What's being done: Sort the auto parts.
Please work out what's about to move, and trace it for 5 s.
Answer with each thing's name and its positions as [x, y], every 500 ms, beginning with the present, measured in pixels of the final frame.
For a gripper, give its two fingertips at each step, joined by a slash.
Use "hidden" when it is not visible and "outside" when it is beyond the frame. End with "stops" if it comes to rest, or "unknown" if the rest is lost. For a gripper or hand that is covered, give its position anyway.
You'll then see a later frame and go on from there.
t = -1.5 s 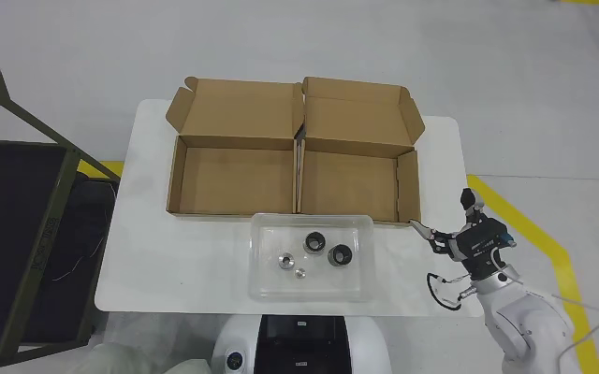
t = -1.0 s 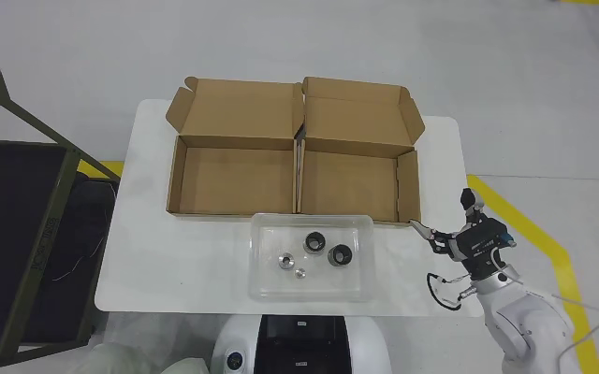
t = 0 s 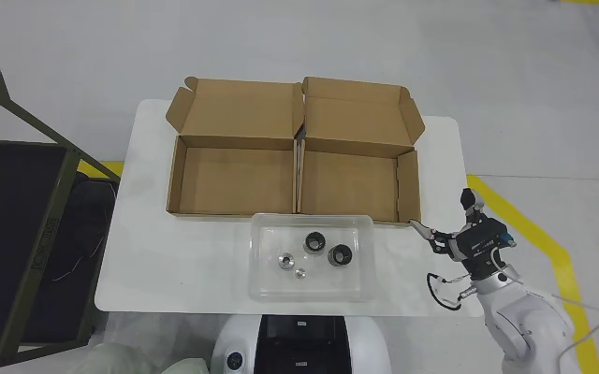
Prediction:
dark metal cylindrical sleeve: [340, 255] [340, 255] [340, 255] [340, 255] [340, 255] [340, 255] [340, 255] [340, 255] [341, 254] [334, 227] [331, 198]
robot's right gripper: [407, 222]/[468, 189] [405, 222]/[464, 189] [370, 227]/[418, 186] [339, 263]/[368, 206] [336, 281]/[351, 222] [333, 286]/[344, 228] [335, 276]/[344, 231] [336, 267]/[340, 241] [337, 264]/[340, 242] [331, 243]/[340, 219] [320, 208]/[335, 182]

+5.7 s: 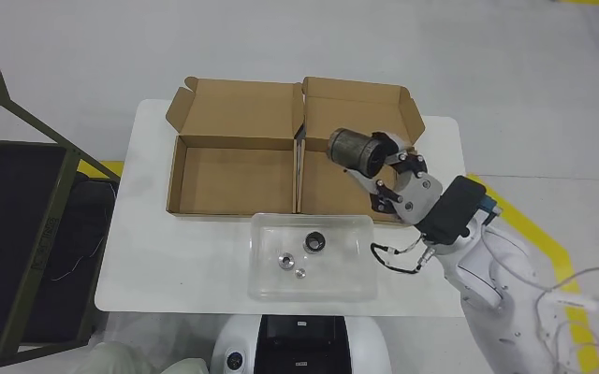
dark metal cylindrical sleeve: [356, 152] [357, 153] [348, 161] [338, 168] [331, 173] [324, 177] [320, 180] stops
robot's right gripper: [348, 166]/[371, 138] [351, 164]/[374, 138] [336, 171]/[356, 152] [327, 174]/[343, 159] [318, 178]/[332, 164] [313, 182]/[327, 169] [308, 189]/[331, 165] [304, 185]/[335, 154] [289, 241]/[314, 187] [293, 277]/[306, 220] [303, 271]/[316, 221]

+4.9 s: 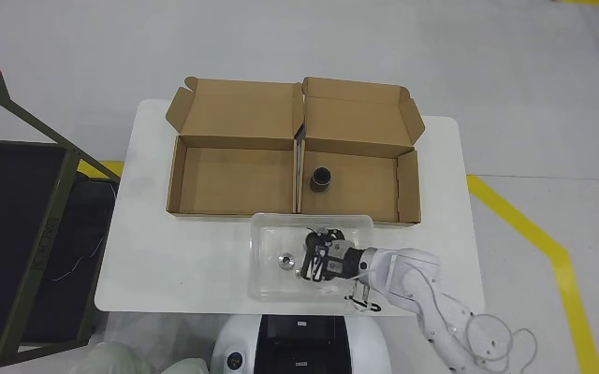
ribbed metal cylindrical sleeve: [314, 243] [314, 243] [314, 243] [314, 241] [312, 232] [310, 212] [314, 187] [322, 173] [341, 155] [352, 146] [357, 149]
robot's right gripper: [301, 274]/[313, 223] [307, 265]/[320, 220] [306, 261]/[317, 224] [307, 250]/[314, 230] [305, 246]/[313, 224] [300, 223]/[313, 197] [300, 200]/[318, 171] [309, 188]/[331, 157] [331, 168]/[353, 140] [341, 154]/[363, 133] [349, 148]/[369, 135]

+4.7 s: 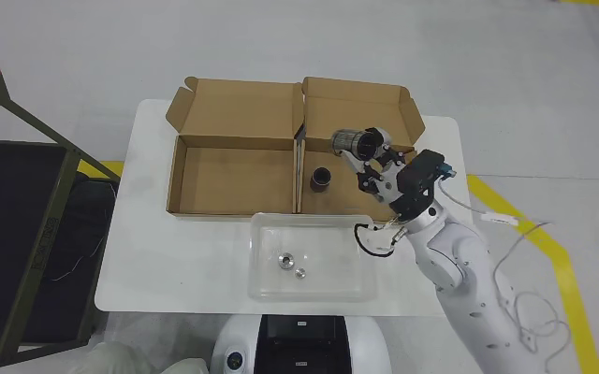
ribbed metal cylindrical sleeve: [354, 144] [359, 153] [357, 163] [352, 172] [350, 175] stops
robot's right gripper: [343, 150]/[364, 133] [349, 151]/[369, 140] [346, 163]/[364, 154] [340, 173]/[357, 163] [337, 176]/[353, 166] [334, 179]/[357, 165] [330, 176]/[360, 155] [315, 195]/[341, 165] [298, 239]/[312, 202] [294, 271]/[298, 235] [302, 278]/[302, 249]

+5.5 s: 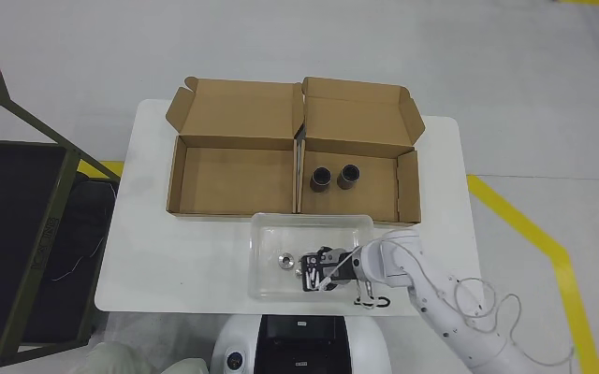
small silver metal fitting: [300, 274] hidden hidden hidden [299, 250] [298, 223] [303, 198] [317, 181] [315, 173] [292, 172] [275, 176]
robot's right gripper: [304, 285]/[303, 257] [301, 288]/[298, 261] [297, 279]/[296, 268] [299, 273]/[298, 263] [295, 261]/[296, 250] [295, 228]/[298, 217] [302, 203]/[306, 191] [318, 189]/[324, 176] [331, 177]/[338, 165] [294, 179]/[301, 168] [273, 179]/[279, 170]

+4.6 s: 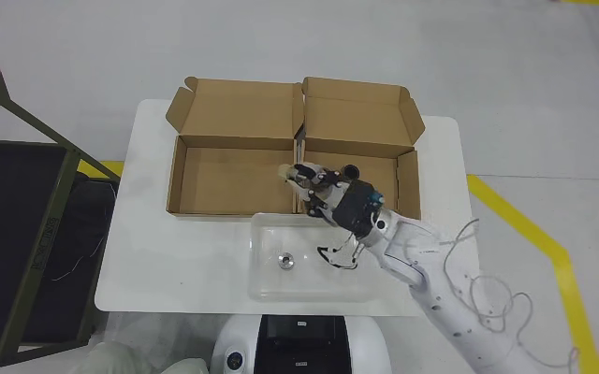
small silver metal fitting: [287, 172] [272, 177] [256, 182] hidden hidden hidden hidden hidden hidden [244, 187] [244, 187]
robot's right gripper: [288, 178]/[294, 168] [269, 180]/[275, 171] [245, 184]/[249, 176] [235, 183]/[239, 175] [238, 187]/[242, 180] [238, 196]/[247, 177] [224, 184]/[238, 157] [220, 194]/[234, 157] [238, 241]/[248, 196] [260, 263]/[267, 221] [275, 275]/[278, 230]

